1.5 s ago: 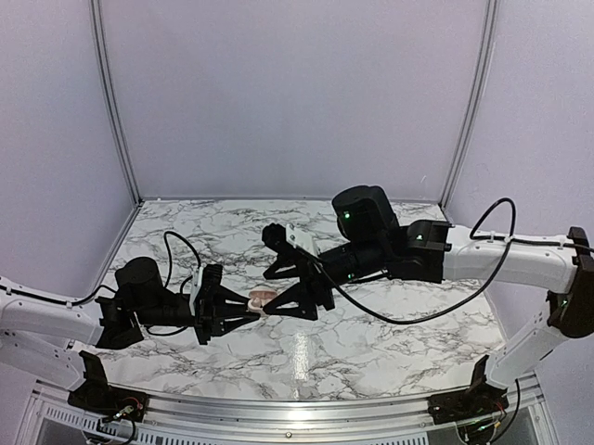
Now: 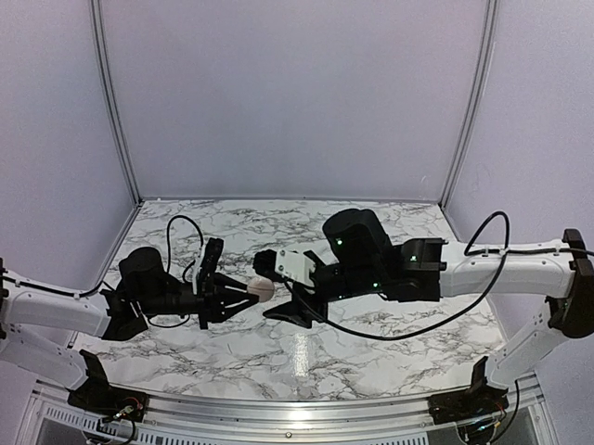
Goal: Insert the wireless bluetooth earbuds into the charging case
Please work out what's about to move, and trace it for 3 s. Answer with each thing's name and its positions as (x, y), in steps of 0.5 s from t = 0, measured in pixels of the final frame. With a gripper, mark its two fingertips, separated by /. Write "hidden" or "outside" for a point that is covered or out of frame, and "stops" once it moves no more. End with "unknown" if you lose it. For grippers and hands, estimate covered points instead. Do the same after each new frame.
pale pink charging case: (261, 289) (261, 276) (261, 262) stops
robot's left gripper: (255, 290)/(256, 297) (252, 252)/(257, 253) (254, 262)/(258, 260) (256, 265)/(260, 262) (244, 262)/(266, 250) (206, 230)/(234, 221) (162, 255)/(192, 248)
robot's right gripper: (265, 316)/(269, 281) (315, 259)/(338, 219) (322, 263)/(345, 226) (320, 265)/(343, 229) (314, 272)/(337, 243) (336, 253)/(363, 243) (360, 262)/(387, 260)

